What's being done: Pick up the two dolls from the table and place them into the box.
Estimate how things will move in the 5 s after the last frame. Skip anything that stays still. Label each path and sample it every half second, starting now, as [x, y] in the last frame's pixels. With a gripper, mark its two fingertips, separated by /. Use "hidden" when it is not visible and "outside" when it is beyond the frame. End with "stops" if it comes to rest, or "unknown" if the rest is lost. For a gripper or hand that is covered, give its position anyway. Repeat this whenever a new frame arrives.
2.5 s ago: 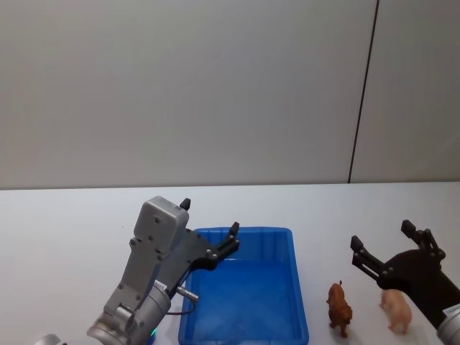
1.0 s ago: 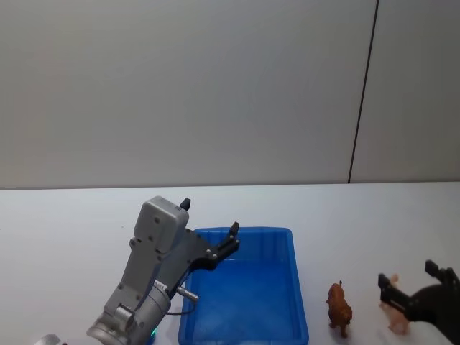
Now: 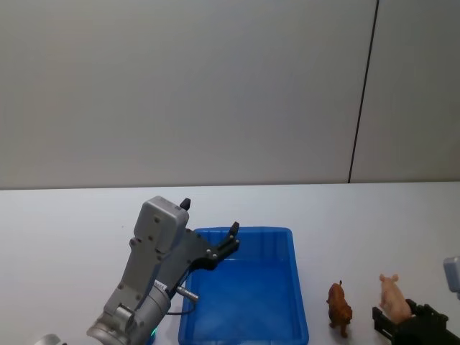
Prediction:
pink toy pig: [395, 303] [390, 288] [372, 255] [315, 259] [245, 299] [224, 316] [219, 320] stops
brown toy lion: [339, 308] [339, 308] [339, 308] [339, 308] [339, 308] [339, 308] [339, 308] [339, 308] [339, 308] [344, 302] [343, 283]
robot's right gripper: [375, 313]/[406, 305] [387, 304]/[404, 300] [367, 267]/[383, 261] [318, 242]/[333, 234] [257, 246]/[278, 233] [259, 247]/[293, 226] [303, 256]/[339, 237] [324, 290]/[360, 270] [329, 312]/[362, 293] [339, 313]/[356, 304] [340, 293]/[356, 284]

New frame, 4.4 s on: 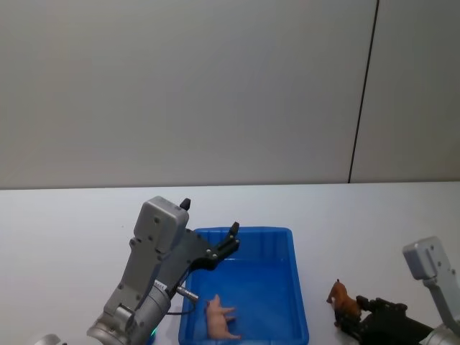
brown toy lion: [344, 304] [346, 289] [326, 244] [300, 273] [275, 302] [259, 319] stops
robot's left gripper: [187, 200]/[233, 223] [187, 200]/[233, 223] [187, 200]/[233, 223] [187, 200]/[233, 223] [187, 200]/[233, 223] [187, 200]/[233, 223] [175, 206]/[221, 229] [136, 244]/[183, 265] [117, 278]/[163, 296] [117, 302]/[162, 320] [122, 317]/[161, 333]
robot's right gripper: [338, 314]/[357, 303] [340, 297]/[356, 288] [321, 256]/[337, 245] [269, 250]/[287, 235] [250, 260]/[282, 233] [282, 258]/[314, 231] [300, 259]/[332, 232] [306, 259]/[338, 232] stops

